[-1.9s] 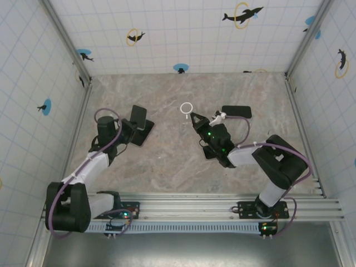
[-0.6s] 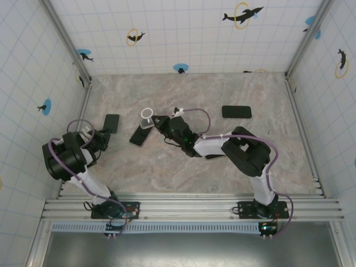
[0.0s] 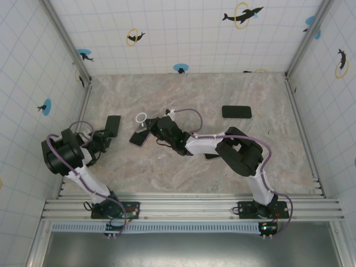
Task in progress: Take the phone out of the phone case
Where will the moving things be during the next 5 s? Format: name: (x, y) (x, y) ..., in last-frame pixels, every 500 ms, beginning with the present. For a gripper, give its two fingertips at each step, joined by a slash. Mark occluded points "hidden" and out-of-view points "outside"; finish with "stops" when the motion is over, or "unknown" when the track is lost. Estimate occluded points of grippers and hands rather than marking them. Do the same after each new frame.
clear phone case with white ring: (141, 118) (136, 118) (133, 120) (135, 124) (132, 124) (129, 128) stops
robot's left gripper: (112, 133)/(111, 129) (110, 136)/(111, 127) (109, 138)/(110, 128) (104, 139)/(107, 129) (101, 141)/(105, 131) (101, 148)/(106, 137) (103, 150)/(108, 139) (105, 143)/(111, 133) (120, 129)/(130, 124) (136, 128)/(147, 128) (136, 127)/(150, 130)
robot's right gripper: (147, 120)/(148, 121) (142, 120)/(143, 121) (137, 122)/(138, 123) (138, 125)/(139, 126) (135, 127)/(136, 127) (128, 128)/(131, 130) (125, 129)/(132, 131) (130, 124)/(140, 126) (156, 121)/(168, 122) (180, 124)/(194, 126) (188, 127)/(202, 129)

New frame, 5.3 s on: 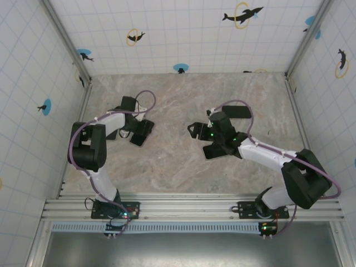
black phone: (142, 132) (143, 133) (143, 133) (147, 133) (161, 122) (168, 120) (173, 121) (181, 118) (187, 110) (188, 105) (188, 104)
clear phone case with white ring: (142, 132) (143, 133) (143, 133) (147, 133) (161, 122) (168, 120) (173, 121) (181, 118) (187, 110) (188, 105) (188, 104)
robot's left gripper: (137, 128)/(150, 132) (138, 129)/(151, 134) (139, 129)/(151, 134) (142, 131)/(155, 131) (155, 119)/(167, 114) (166, 123)/(178, 116) (167, 124)/(178, 117) (169, 115)/(182, 107) (176, 101)/(184, 93) (186, 93)/(189, 89) (188, 94)/(188, 93)
robot's right gripper: (189, 127)/(203, 130) (190, 129)/(204, 132) (191, 130)/(205, 133) (191, 132)/(203, 136) (178, 138)/(187, 141) (173, 131)/(179, 132) (174, 131)/(175, 131) (181, 128)/(182, 129) (188, 116)/(189, 117) (188, 113)/(188, 114) (188, 112)/(188, 113)

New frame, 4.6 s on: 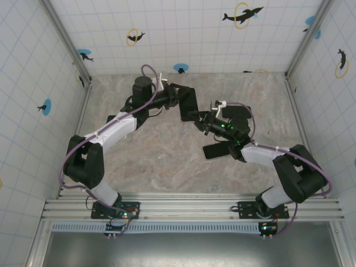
black phone: (188, 105) (187, 103) (186, 101) (187, 100) (188, 99) (189, 97) (189, 97) (190, 98) (192, 100) (194, 101) (196, 104)
clear phone case with white ring: (188, 105) (187, 103) (186, 101) (187, 100) (188, 99) (189, 97) (189, 97) (190, 98) (192, 100) (194, 101) (196, 104)
robot's left gripper: (188, 94)/(190, 89) (188, 93)/(188, 92) (184, 91)/(185, 89) (184, 88)/(185, 87) (185, 88)/(185, 86) (184, 88)/(184, 86) (184, 87)/(184, 85) (184, 87)/(184, 85) (188, 87)/(189, 86) (195, 89)/(196, 88) (199, 89)/(200, 89)
robot's right gripper: (188, 113)/(188, 114) (188, 112)/(188, 113) (188, 111)/(188, 114) (185, 114)/(185, 116) (187, 112)/(187, 113) (188, 112)/(188, 113) (188, 114)/(188, 114) (188, 115)/(188, 115) (197, 121)/(202, 119) (203, 127)/(206, 122) (202, 128)/(204, 123)

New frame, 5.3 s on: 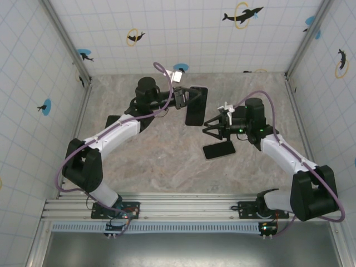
black phone: (196, 106) (197, 107) (197, 106) (196, 105) (196, 104) (196, 103) (196, 102) (196, 100) (203, 110) (199, 103) (199, 103)
clear phone case with white ring: (196, 106) (197, 107) (197, 106) (196, 105) (196, 104) (196, 103) (196, 102) (196, 100) (203, 110) (199, 103) (199, 103)
robot's left gripper: (200, 93)/(201, 94) (201, 94)/(202, 95) (201, 93)/(202, 94) (201, 93)/(202, 93) (201, 92)/(202, 92) (201, 91)/(202, 92) (202, 89)/(202, 89) (202, 88)/(202, 88) (208, 96)/(209, 96) (200, 90)/(200, 89) (197, 90)/(198, 89)
robot's right gripper: (203, 130)/(204, 125) (198, 129)/(198, 125) (197, 130)/(197, 127) (197, 129)/(197, 127) (197, 127)/(197, 125) (197, 127)/(197, 125) (197, 123)/(198, 121) (196, 122)/(197, 120) (200, 110)/(201, 108) (213, 114)/(217, 110) (214, 113)/(216, 112)

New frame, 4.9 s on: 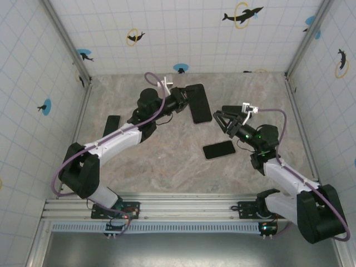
black phone: (199, 103) (199, 101) (198, 101) (198, 101) (199, 100) (199, 100) (204, 96) stops
clear phone case with white ring: (199, 103) (199, 101) (198, 101) (198, 101) (199, 100) (199, 100) (204, 96) stops
robot's left gripper: (197, 91)/(197, 90) (197, 88)/(197, 87) (197, 88)/(197, 87) (197, 88)/(197, 86) (197, 88)/(197, 86) (197, 91)/(198, 86) (190, 107)/(193, 99) (203, 119)/(205, 110) (206, 114)/(206, 106) (202, 111)/(203, 104) (203, 104)/(203, 103)
robot's right gripper: (214, 113)/(217, 112) (213, 113)/(215, 112) (214, 112)/(215, 111) (210, 115)/(211, 114) (207, 113)/(207, 114) (208, 111)/(207, 111) (211, 108)/(211, 108) (210, 108)/(210, 109) (209, 109)/(209, 109) (206, 110)/(207, 111) (206, 111)/(206, 111)

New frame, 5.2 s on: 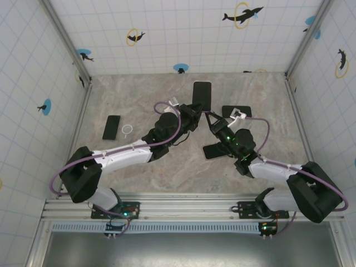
black phone: (202, 97) (183, 106) (164, 115) (154, 122) (150, 127) (149, 131) stops
clear phone case with white ring: (202, 97) (203, 101) (204, 104) (198, 107) (189, 111) (186, 113) (178, 116) (172, 126) (171, 131) (168, 132) (165, 132)
robot's left gripper: (203, 104)/(203, 102) (201, 105)/(201, 104) (168, 120)/(168, 119) (153, 128)/(153, 127) (151, 132)/(151, 131) (150, 136)/(150, 135) (150, 141)/(150, 133) (147, 142)/(148, 133) (147, 141)/(148, 131) (145, 144)/(147, 133) (142, 145)/(145, 134)
robot's right gripper: (207, 112)/(207, 112) (214, 111)/(214, 112) (211, 112)/(212, 112) (200, 115)/(200, 116) (194, 118)/(194, 119) (191, 120)/(192, 121) (183, 122)/(184, 123) (176, 131)/(177, 132) (175, 136)/(176, 137) (171, 135)/(173, 136) (167, 137)/(169, 139)

